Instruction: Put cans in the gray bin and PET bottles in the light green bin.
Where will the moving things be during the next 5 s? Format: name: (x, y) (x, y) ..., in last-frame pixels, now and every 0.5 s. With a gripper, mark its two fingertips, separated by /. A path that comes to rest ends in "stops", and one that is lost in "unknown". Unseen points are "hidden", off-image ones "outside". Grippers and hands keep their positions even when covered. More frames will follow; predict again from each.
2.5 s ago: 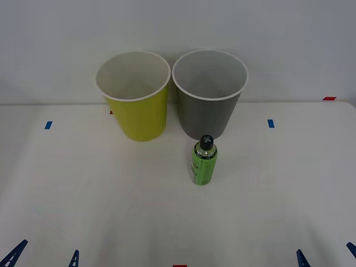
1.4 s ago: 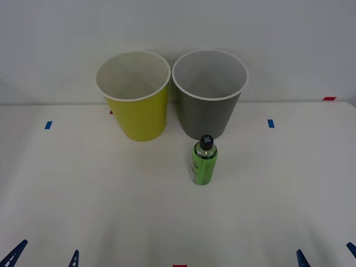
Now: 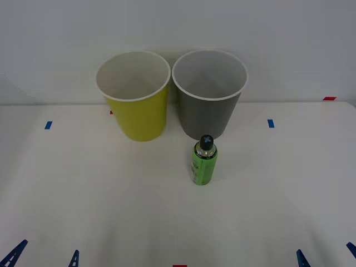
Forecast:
robot's right gripper: (302, 253)/(348, 245) (302, 253)/(348, 245) (302, 253)/(348, 245) (302, 253)/(348, 245) (302, 253)/(348, 245) (302, 253)/(348, 245) (301, 248)/(347, 241) (283, 236)/(324, 221) (254, 217)/(293, 199) (229, 201)/(266, 183) (218, 185)/(253, 169)

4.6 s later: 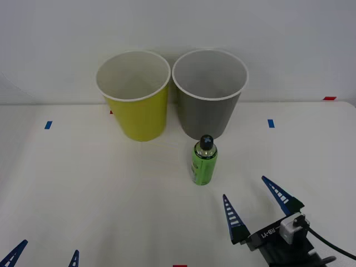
green PET bottle with black cap: (204, 161) (204, 161) (204, 161) (204, 161) (204, 161) (205, 161) (208, 161) (209, 156) (214, 138) (207, 111) (196, 85)
robot's right gripper: (226, 197)/(262, 179) (216, 183)/(251, 167) (202, 176)/(235, 160) (193, 165)/(226, 150) (186, 157)/(218, 143) (188, 153)/(214, 143) (198, 149)/(203, 146) (198, 143)/(204, 140) (201, 128)/(209, 125) (196, 100)/(204, 98) (183, 73)/(192, 71)

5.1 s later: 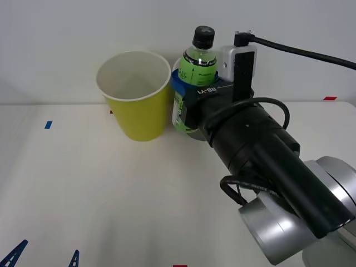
green PET bottle with black cap: (195, 81) (172, 60) (154, 44) (136, 29) (122, 18) (121, 20) (121, 24) (125, 55) (136, 106) (140, 111) (140, 111)
robot's right gripper: (182, 69)/(190, 68) (159, 50)/(169, 49) (118, 12)/(129, 12) outside outside outside outside outside outside outside outside

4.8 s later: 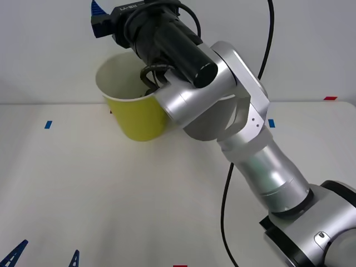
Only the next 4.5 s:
robot's right gripper: outside outside (156, 31)/(209, 21) (206, 71)/(257, 61) (235, 114)/(284, 101) (248, 133)/(292, 120) (280, 179)/(323, 169) (293, 218)/(341, 213) (299, 239)/(348, 235) (300, 242)/(350, 238)

